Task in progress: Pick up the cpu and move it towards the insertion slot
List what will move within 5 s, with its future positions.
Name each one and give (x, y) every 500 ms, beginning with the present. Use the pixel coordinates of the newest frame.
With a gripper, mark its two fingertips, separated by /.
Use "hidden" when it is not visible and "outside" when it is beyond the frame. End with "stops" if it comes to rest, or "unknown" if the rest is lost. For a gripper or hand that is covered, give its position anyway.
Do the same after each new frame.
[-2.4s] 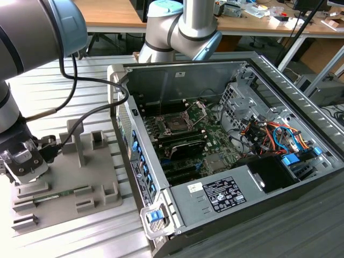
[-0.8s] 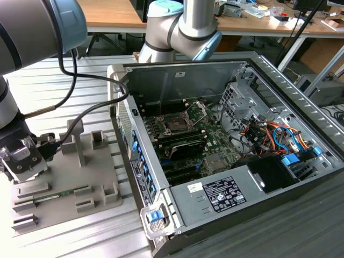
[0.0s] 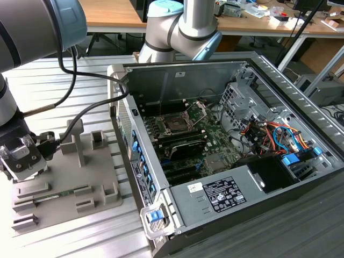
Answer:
silver square CPU: (24, 169) (24, 169) (23, 168) (22, 167) (22, 166) (21, 165) (20, 164) (20, 164) stops
gripper: (43, 171)/(18, 177) (43, 171)/(18, 177) (42, 169)/(17, 175) (42, 168)/(16, 174) (41, 167)/(16, 173) (41, 167)/(15, 173) (41, 166)/(15, 172) (40, 166)/(14, 172) stops

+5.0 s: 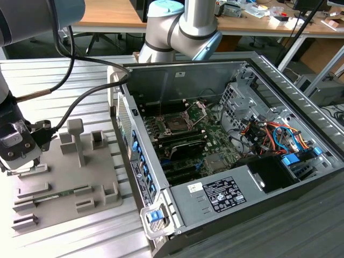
silver square CPU: (19, 162) (19, 162) (18, 161) (18, 161) (18, 160) (17, 159) (16, 158) (15, 157) (14, 156) stops
gripper: (39, 163)/(13, 169) (39, 163)/(13, 169) (39, 163)/(13, 169) (39, 163)/(13, 169) (39, 162)/(12, 168) (38, 161)/(11, 167) (38, 160)/(10, 166) (37, 159)/(10, 165) (37, 158)/(9, 163) (36, 156)/(8, 162) (35, 155)/(7, 161)

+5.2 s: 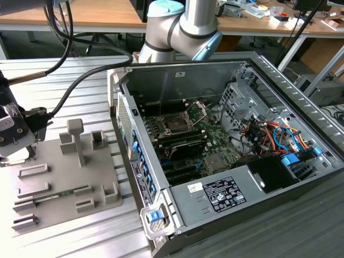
silver square CPU: (12, 154) (11, 152) (10, 150) (9, 149) (8, 148) (8, 146) (7, 145) (6, 143) (4, 141) (3, 139) (2, 137)
gripper: (35, 155)/(7, 161) (34, 153)/(5, 159) (33, 152)/(4, 157) (33, 150)/(4, 156) (32, 149)/(3, 155) (31, 148)/(2, 154) (31, 146)/(1, 152) (30, 144)/outside (29, 143)/outside (28, 141)/outside (27, 139)/outside

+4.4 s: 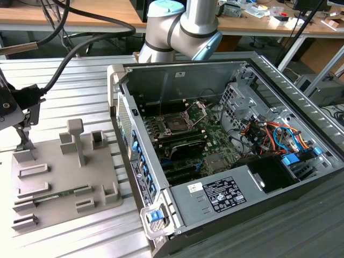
silver square CPU: (3, 139) (2, 137) (1, 134) (0, 132) (0, 129) (0, 126) (0, 124) stops
gripper: (28, 141)/outside (27, 140)/outside (26, 137)/outside (25, 135)/outside (23, 132)/outside (22, 130)/outside (21, 128)/outside (20, 127)/outside (20, 127)/outside (23, 127)/outside (27, 126)/outside

